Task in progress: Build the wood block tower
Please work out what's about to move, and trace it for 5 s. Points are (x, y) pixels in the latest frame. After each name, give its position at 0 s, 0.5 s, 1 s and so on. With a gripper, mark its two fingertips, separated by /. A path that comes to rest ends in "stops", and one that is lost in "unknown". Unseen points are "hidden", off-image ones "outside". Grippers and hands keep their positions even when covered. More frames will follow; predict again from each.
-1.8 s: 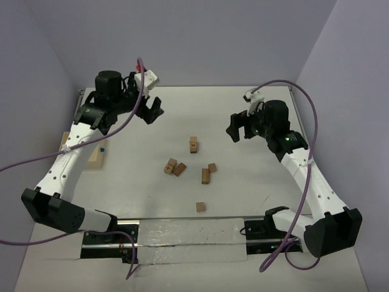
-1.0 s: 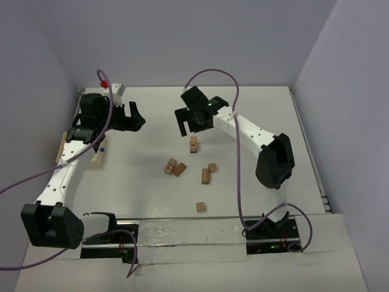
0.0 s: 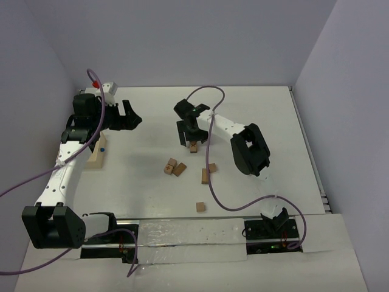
robot's left gripper: (123, 117)/(141, 119) (128, 119)/(144, 121) (130, 119)/(146, 122) (131, 120)/(147, 123) (132, 120)/(147, 122) (132, 119)/(147, 122) (132, 119)/(147, 122) (133, 119)/(148, 122) (136, 121)/(150, 126) (139, 123)/(151, 130) (142, 126)/(152, 134)
robot's right gripper: (187, 145)/(202, 142) (186, 144)/(200, 142) (188, 144)/(199, 142) (189, 144)/(199, 142) (189, 145)/(198, 144) (190, 146)/(198, 144) (191, 145)/(197, 144) (186, 146)/(202, 144) (184, 148)/(202, 143) (184, 134)/(200, 125) (200, 132)/(204, 112)

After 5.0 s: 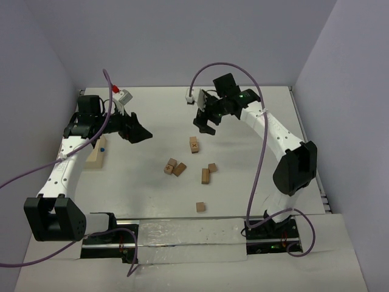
robot's right gripper: (200, 132)/(204, 112) (202, 148)/(198, 130) (199, 150)/(194, 133) (196, 151)/(192, 134) (196, 152)/(191, 136) (196, 154)/(191, 138) (196, 154)/(191, 138) (196, 154)/(190, 138) (196, 154)/(190, 139) stops

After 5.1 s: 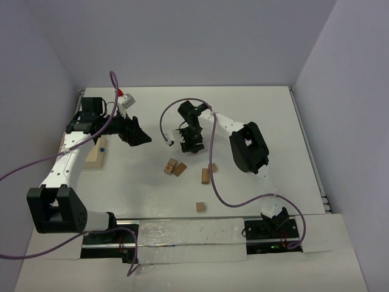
robot's left gripper: (142, 130)/(151, 139) (142, 130)/(151, 139) (142, 130)/(151, 139) (142, 130)/(151, 139) (142, 130)/(151, 139) (142, 129)/(151, 138) (156, 138)/(160, 140) (173, 144)/(173, 144) (180, 149)/(180, 149) (183, 149)/(183, 149) (186, 147)/(187, 147)
robot's right gripper: (195, 152)/(190, 141) (194, 149)/(190, 138) (194, 149)/(191, 137) (197, 151)/(192, 137) (195, 151)/(191, 135) (187, 143)/(184, 125) (193, 121)/(204, 108) (206, 125)/(222, 122) (204, 134)/(218, 131) (200, 140)/(214, 138) (200, 140)/(214, 138)

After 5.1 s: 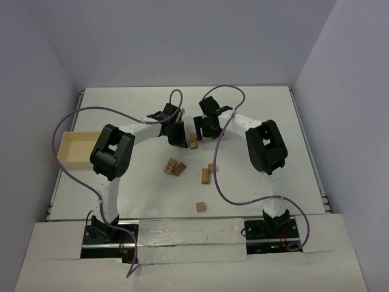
robot's left gripper: (186, 147)/(187, 146) (188, 146)/(188, 146) (188, 146)/(188, 146) (188, 146)/(188, 146) (188, 145)/(188, 145) (188, 145)/(189, 145) (185, 145)/(186, 145) (159, 149)/(171, 148) (137, 131)/(153, 131) stops
robot's right gripper: (200, 140)/(214, 138) (200, 140)/(214, 138) (199, 140)/(213, 138) (198, 140)/(213, 138) (197, 141)/(211, 138) (197, 141)/(211, 138) (199, 140)/(213, 137) (207, 127)/(223, 123) (183, 136)/(201, 131) (184, 143)/(201, 137) (186, 146)/(199, 140)

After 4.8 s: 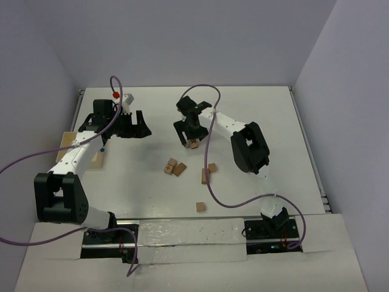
brown rectangular wood block: (179, 169) (179, 169) (179, 169) (179, 169) (179, 169) (179, 169) (179, 169) (179, 169) (179, 169) (179, 169) (184, 159)
robot's left gripper: (135, 132)/(151, 132) (135, 132)/(151, 132) (136, 131)/(151, 131) (136, 131)/(151, 131) (136, 132)/(151, 131) (136, 131)/(151, 131) (132, 130)/(145, 128) (124, 127)/(138, 125) stops
robot's right gripper: (185, 145)/(200, 140) (187, 144)/(198, 139) (188, 144)/(197, 140) (189, 144)/(196, 140) (189, 144)/(196, 140) (184, 146)/(200, 138) (181, 122)/(198, 112) (172, 155)/(187, 142) (173, 169)/(188, 156) (175, 174)/(190, 162) (175, 174)/(188, 162)

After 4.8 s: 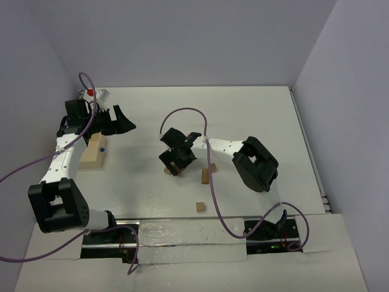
brown rectangular wood block: (179, 169) (191, 143) (203, 117) hidden hidden hidden hidden hidden hidden hidden hidden
robot's left gripper: (121, 127)/(135, 126) (121, 127)/(134, 125) (127, 129)/(138, 129) (131, 131)/(140, 132) (133, 133)/(141, 136) (133, 134)/(141, 137) stops
robot's right gripper: (175, 173)/(189, 161) (177, 173)/(187, 164) (192, 126)/(196, 113) (205, 132)/(200, 120) (201, 140)/(194, 129) (199, 144)/(192, 133) (197, 142)/(191, 131) stops

